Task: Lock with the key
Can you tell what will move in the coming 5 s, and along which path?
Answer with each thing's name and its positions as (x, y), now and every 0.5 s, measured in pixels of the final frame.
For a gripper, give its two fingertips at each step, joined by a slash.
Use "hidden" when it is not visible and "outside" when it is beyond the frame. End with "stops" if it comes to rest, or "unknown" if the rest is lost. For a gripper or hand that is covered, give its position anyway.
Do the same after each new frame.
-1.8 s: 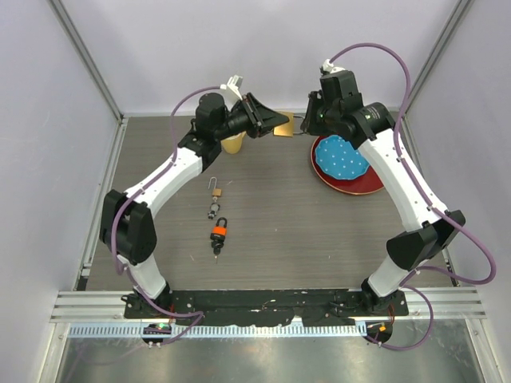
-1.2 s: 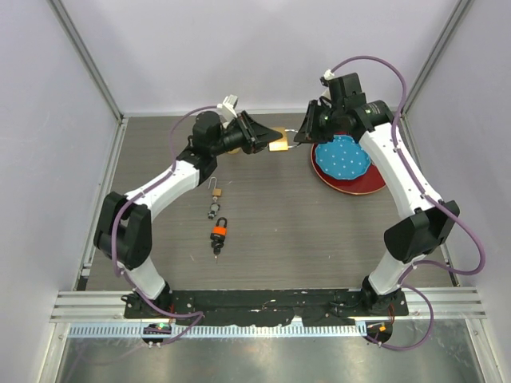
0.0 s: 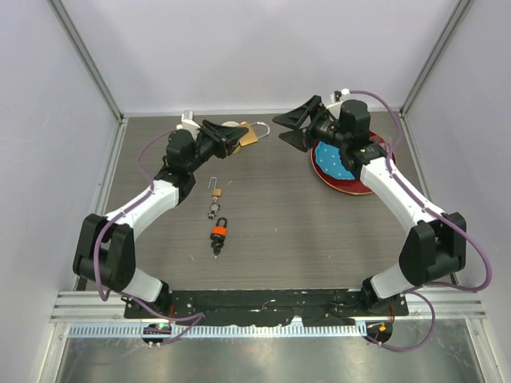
large brass padlock: (253, 134) (255, 128) (259, 122) (264, 119) (270, 127) (270, 133) (270, 137) (270, 138) (266, 140) (266, 142) (269, 152)
small silver keys: hidden hidden hidden hidden (256, 139) (256, 149) (256, 156) (257, 158) (255, 161) (253, 171) (251, 185)
robot's left gripper: (246, 132)/(246, 128) (247, 125)/(247, 122) (253, 118)/(253, 115) (255, 121)/(257, 113) (238, 138)/(246, 126) (250, 145)/(254, 138) (258, 154)/(260, 150) (263, 152)/(263, 152) (259, 157)/(259, 157) (255, 167)/(255, 167) (250, 186)/(250, 186)
robot's right gripper: (275, 119)/(280, 135) (262, 117)/(264, 130) (256, 109)/(256, 110) (259, 107)/(260, 108) (265, 113)/(266, 115) (262, 118)/(262, 120) (261, 127)/(262, 128) (262, 125)/(262, 126) (259, 127)/(259, 129) (257, 131)/(257, 132) (262, 132)/(262, 133)

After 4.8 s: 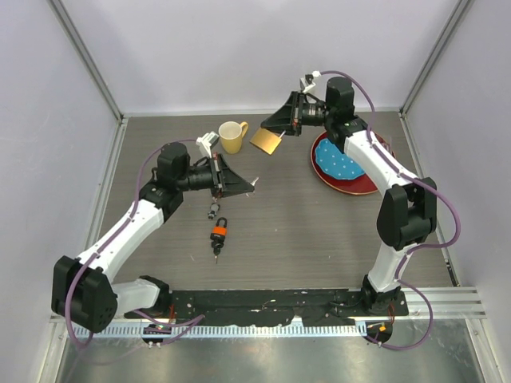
large brass padlock: (269, 137) (270, 184) (267, 223) (270, 223) (273, 221) (276, 216) stops
small silver keys: (252, 186) (248, 184) (247, 196) (246, 200) (246, 206) (246, 213) (252, 212) (259, 217) stops
robot's left gripper: (253, 187)/(253, 187) (248, 185)/(248, 185) (247, 196)/(248, 196) (247, 201)/(247, 200) (246, 206)/(246, 206) (244, 216)/(244, 216) (253, 213)/(253, 212) (252, 220)/(261, 213) (248, 207)/(263, 197) (216, 188)/(239, 182) (208, 191)/(229, 191)
robot's right gripper: (261, 126)/(262, 127) (260, 178)/(262, 178) (259, 218)/(260, 218) (260, 218)/(267, 217) (265, 214)/(275, 212) (267, 202)/(280, 199) (265, 192)/(281, 190) (266, 174)/(284, 173) (265, 174)/(284, 174) (263, 169)/(283, 170) (264, 174)/(284, 176)

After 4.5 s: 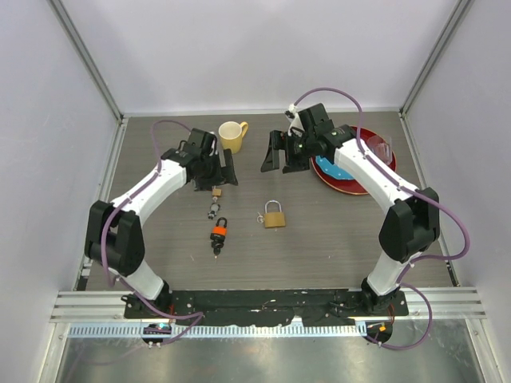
small long-shackle brass padlock: (216, 188) (216, 188) (216, 188) (214, 188) (216, 184) (227, 174) (240, 164) (246, 159) (248, 158) (248, 156) (250, 149)
key with figurine keychain: (213, 209) (213, 209) (213, 209) (213, 208) (215, 204) (225, 195) (235, 185) (241, 180) (243, 178) (237, 176) (244, 170)
robot's left gripper: (213, 188)/(236, 183) (209, 191)/(228, 192) (211, 196)/(227, 197) (214, 192)/(219, 192) (217, 188)/(221, 188) (227, 168)/(232, 168) (240, 168)/(244, 168) (245, 164)/(249, 163) (246, 162)/(250, 162) (239, 155)/(254, 153) (241, 151)/(252, 149)
robot's right gripper: (263, 170)/(283, 171) (264, 174)/(284, 176) (265, 175)/(284, 176) (265, 174)/(284, 176) (264, 171)/(283, 173) (258, 155)/(274, 158) (251, 140)/(260, 146) (244, 142)/(250, 147) (246, 143)/(246, 144) (246, 141)/(246, 142) (253, 133)/(253, 133)

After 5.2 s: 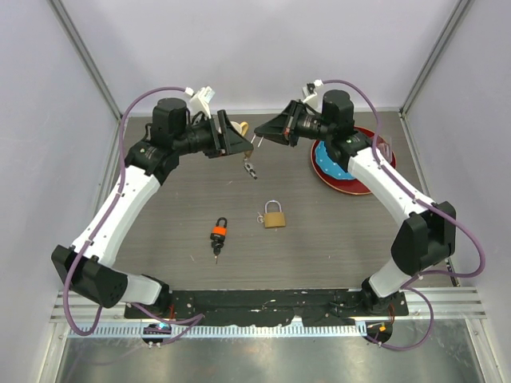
small long-shackle brass padlock: (253, 146) (259, 145) (262, 140) (263, 137) (264, 135) (265, 134) (265, 134) (265, 135) (257, 131) (253, 137) (258, 147)
key with figurine keychain: (250, 168) (251, 168) (253, 163) (255, 158) (257, 154) (256, 153) (255, 156) (256, 158) (246, 154) (239, 157) (241, 165)
robot's left gripper: (242, 147)/(253, 145) (253, 145)/(261, 145) (257, 143)/(265, 142) (262, 141)/(267, 140) (251, 138)/(267, 137) (249, 133)/(263, 135) (261, 137)/(268, 138) (265, 138)/(268, 138) (256, 134)/(259, 134) (251, 146)/(253, 146) (254, 149)/(255, 149)
robot's right gripper: (256, 131)/(256, 132) (265, 130)/(265, 131) (268, 125)/(268, 125) (270, 124)/(270, 124) (273, 121)/(273, 121) (273, 121)/(273, 121) (273, 121)/(273, 122) (273, 122)/(273, 122) (272, 125)/(275, 136) (276, 128)/(281, 136) (273, 132)/(274, 135)

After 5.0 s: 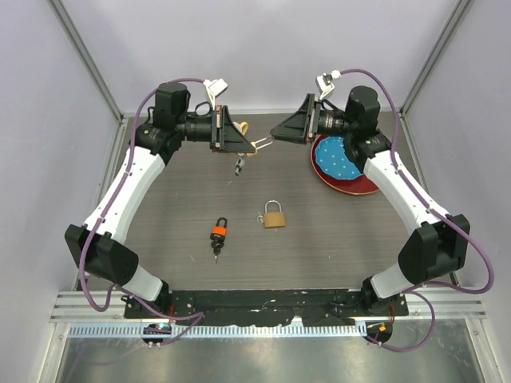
small long-shackle brass padlock: (258, 147) (261, 146) (262, 146) (260, 144) (260, 144) (261, 141) (262, 137) (261, 137) (261, 142) (262, 146) (263, 147)
key with figurine keychain: (240, 164) (242, 164) (245, 165) (244, 164) (244, 164) (245, 160) (246, 157) (247, 157) (252, 165) (259, 171) (258, 171)
robot's left gripper: (254, 149)/(255, 149) (256, 148)/(256, 148) (257, 149)/(258, 148) (256, 147)/(256, 146) (258, 148)/(258, 147) (259, 145)/(260, 144) (262, 139)/(263, 138) (262, 140)/(262, 139) (264, 152)/(264, 152) stops
robot's right gripper: (272, 131)/(274, 134) (272, 133)/(272, 135) (272, 139)/(272, 139) (270, 138)/(270, 138) (269, 137)/(269, 137) (270, 133)/(270, 133) (270, 129)/(270, 129) (268, 127)/(268, 127) (253, 127)/(253, 127) (251, 133)/(252, 134) (250, 135)/(250, 135)

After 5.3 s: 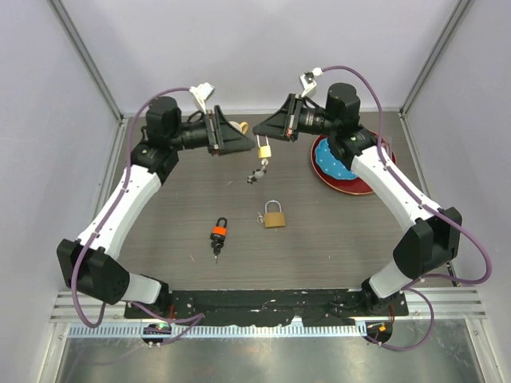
small long-shackle brass padlock: (263, 147) (270, 132) (270, 130) (269, 131) (269, 136) (276, 139) (272, 159) (254, 193) (249, 208) (252, 213) (251, 214)
key with figurine keychain: (258, 172) (262, 161) (267, 160) (267, 163) (266, 169) (262, 187) (250, 197) (233, 193) (230, 197) (228, 208) (228, 214)
robot's left gripper: (251, 146)/(255, 143) (247, 133)/(254, 131) (275, 148)/(279, 146) (276, 152)/(276, 152) (275, 160)/(275, 159) (271, 183)/(271, 183) (264, 192)/(264, 191) (233, 186)/(233, 186) (231, 189)/(232, 188) (230, 199)/(230, 198) (231, 207)/(231, 206)
robot's right gripper: (255, 129)/(256, 129) (264, 115)/(264, 116) (264, 113)/(264, 114) (265, 112)/(265, 113) (267, 118)/(267, 118) (280, 108)/(280, 108) (278, 141)/(279, 142) (245, 185)/(246, 185) (244, 200)/(244, 200) (246, 203)/(249, 204) (246, 199)/(256, 202)

